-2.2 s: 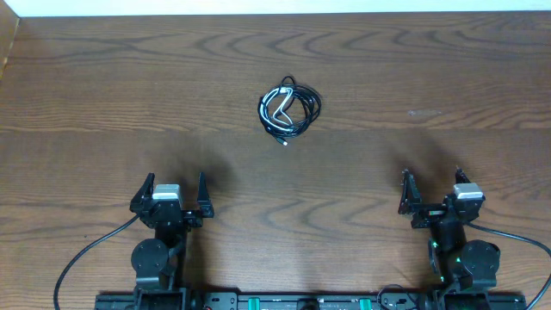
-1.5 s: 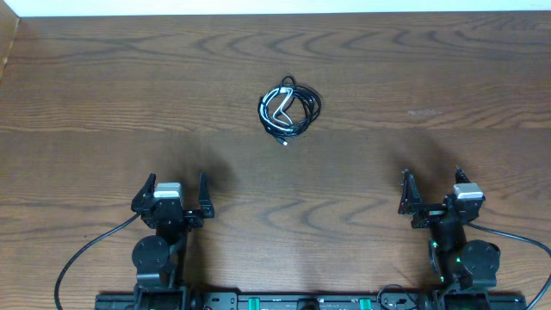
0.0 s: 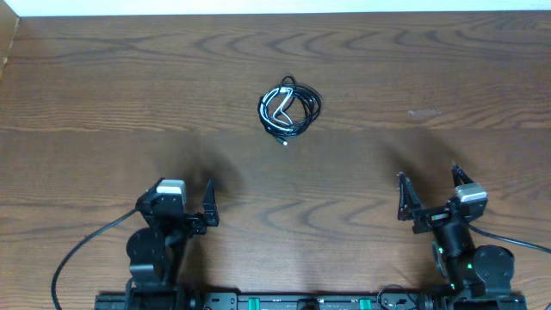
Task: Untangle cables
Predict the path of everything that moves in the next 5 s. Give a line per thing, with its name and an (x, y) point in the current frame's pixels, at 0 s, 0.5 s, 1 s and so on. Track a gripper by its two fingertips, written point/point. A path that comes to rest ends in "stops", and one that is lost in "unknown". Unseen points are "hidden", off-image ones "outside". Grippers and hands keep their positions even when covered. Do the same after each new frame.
robot's left gripper: (165, 180)/(210, 182) (171, 158)/(216, 163) (165, 142)/(212, 145) (159, 111)/(208, 112) (165, 70)/(213, 69) (234, 63)/(272, 66) (258, 81)/(284, 84) (264, 86)/(290, 90) (268, 91)/(288, 94) (276, 101)/(291, 104) (284, 102)/(286, 103)
robot's right gripper: (402, 176)/(450, 167) (405, 165)/(454, 156) (398, 149)/(444, 141) (394, 116)/(439, 107) (383, 100)/(424, 90) (384, 105)/(426, 97) (383, 110)/(425, 103) stops

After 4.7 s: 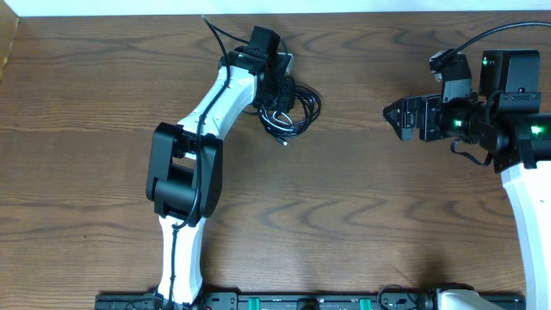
white cable: (277, 108) (278, 109) (286, 90) (282, 101) (285, 101) (285, 80) (258, 42) (213, 62) (201, 68) (220, 83) (221, 86)
long black cable: (290, 109) (290, 109) (294, 76) (295, 96) (293, 103) (297, 99) (295, 100) (285, 130) stops
short black cable: (292, 109) (292, 109) (295, 76) (297, 98) (294, 105) (298, 100) (295, 102) (283, 131) stops
robot's left gripper: (278, 101)/(291, 104) (286, 97)/(287, 97) (287, 56)/(289, 56) (292, 62)/(293, 62) (294, 61)/(295, 61) (302, 30)/(304, 30) outside outside outside (184, 1)/(185, 0) (196, 17)/(196, 16)
robot's right gripper: (385, 112)/(427, 105) (384, 108)/(425, 101) (349, 88)/(380, 81) (314, 85)/(339, 86) (290, 100)/(312, 106) (293, 113)/(308, 118) (315, 115)/(323, 119) (341, 119)/(351, 122) (310, 114)/(325, 115) (281, 82)/(301, 62) (237, 105)/(256, 70)

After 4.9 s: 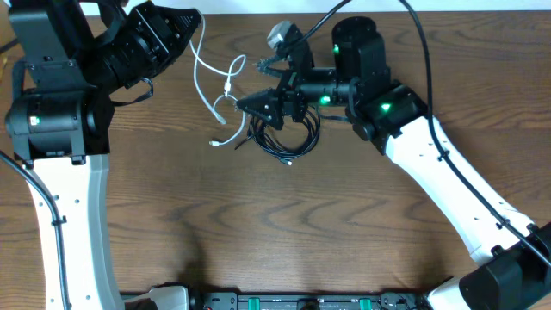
white cable: (220, 86) (225, 86) (234, 82) (255, 79) (288, 90) (417, 64) (405, 63) (394, 62) hidden hidden (509, 57)
robot's left gripper: (195, 17)/(196, 16) (201, 19)/(201, 18) (228, 23)/(229, 22) (245, 25)/(247, 20) (203, 40)/(224, 27) (171, 49)/(195, 35) (170, 50)/(195, 36) (170, 50)/(194, 36) (169, 46)/(194, 31) (171, 44)/(195, 30) (173, 43)/(197, 30)
robot's right gripper: (240, 104)/(258, 70) (235, 94)/(260, 58) (218, 91)/(241, 56) (232, 73)/(232, 73) (286, 82)/(286, 82) (436, 21)/(436, 21) outside (397, 12)/(397, 12) outside (511, 19)/(511, 19) outside

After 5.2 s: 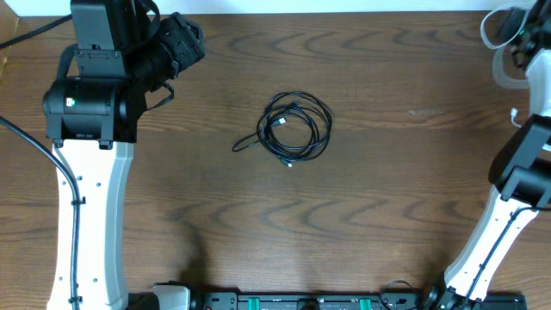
white cable: (509, 57) (505, 70) (498, 84) (482, 107) (486, 108) (492, 86) (498, 63) (505, 50) (512, 46) (517, 48) (522, 50)
robot's left gripper: (173, 43)/(197, 30) (178, 44)/(202, 30) (179, 44)/(203, 30) (179, 44)/(203, 30) (179, 44)/(203, 30) (179, 44)/(203, 30) (179, 44)/(203, 30) (178, 40)/(202, 27) (178, 40)/(202, 26) (178, 42)/(204, 31) (179, 69)/(207, 63)
robot's right gripper: (500, 20)/(533, 31) (490, 41)/(528, 57) (504, 91)/(548, 103) (485, 117)/(530, 125) (463, 85)/(498, 96) (424, 98)/(445, 105) (452, 77)/(452, 77) outside (515, 17)/(545, 43) (529, 11)/outside (476, 23)/(516, 41)

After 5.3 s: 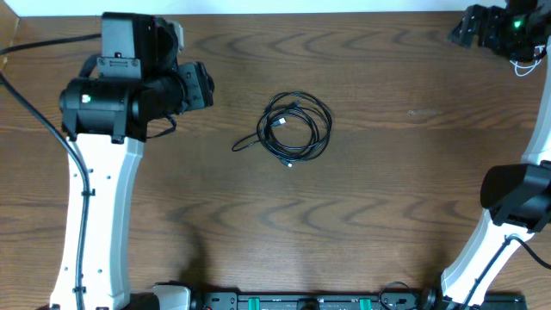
long black cable: (293, 127) (293, 127) (293, 127) (293, 127) (293, 127) (293, 127) (291, 124) (285, 105) (272, 105) (264, 102) (267, 91)
short black cable: (291, 128) (291, 128) (291, 128) (291, 128) (291, 128) (291, 128) (290, 124) (284, 105) (274, 105) (268, 106) (280, 99)
robot's left gripper: (184, 89)/(210, 84) (193, 97)/(218, 92) (193, 88)/(221, 83) (196, 93)/(223, 87) (202, 98)/(227, 93) (250, 97)/(272, 97) (274, 114)/(282, 115) (276, 90)/(277, 91) (269, 47)/(270, 48) outside outside
robot's right gripper: (451, 36)/(492, 48) (443, 57)/(484, 69) (405, 51)/(446, 55) (362, 57)/(401, 54) (362, 59)/(401, 56) (362, 60)/(401, 58) (363, 61)/(403, 57) (362, 60)/(402, 56) (329, 51)/(364, 44) (286, 49)/(315, 38) (283, 64)/(310, 63)

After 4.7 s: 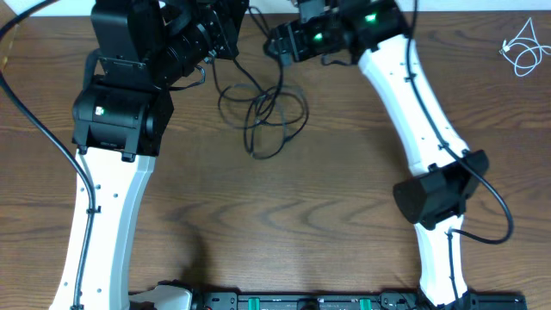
long black cable: (262, 98) (271, 86) (284, 75) (251, 97) (229, 117) (225, 126) (221, 131) (220, 133) (238, 123) (250, 119) (250, 123)
short black cable: (267, 105) (288, 95) (330, 91) (332, 105) (326, 115) (322, 117) (326, 118) (327, 119) (336, 108) (332, 105) (316, 110)
robot's left gripper: outside outside outside outside (86, 21)/(87, 20) (105, 65)/(107, 64) (122, 83)/(123, 82) (122, 83)/(124, 82) (122, 83)/(124, 82) (106, 87)/(108, 86) (54, 103)/(55, 102)
robot's right gripper: (267, 50)/(296, 41) (313, 63)/(340, 66) (370, 66)/(395, 71) (366, 77)/(388, 77) (323, 85)/(345, 82) (286, 91)/(310, 88) (257, 126)/(281, 125) (259, 131)/(261, 131) (308, 64)/(308, 64) (549, 13)/(549, 13) outside

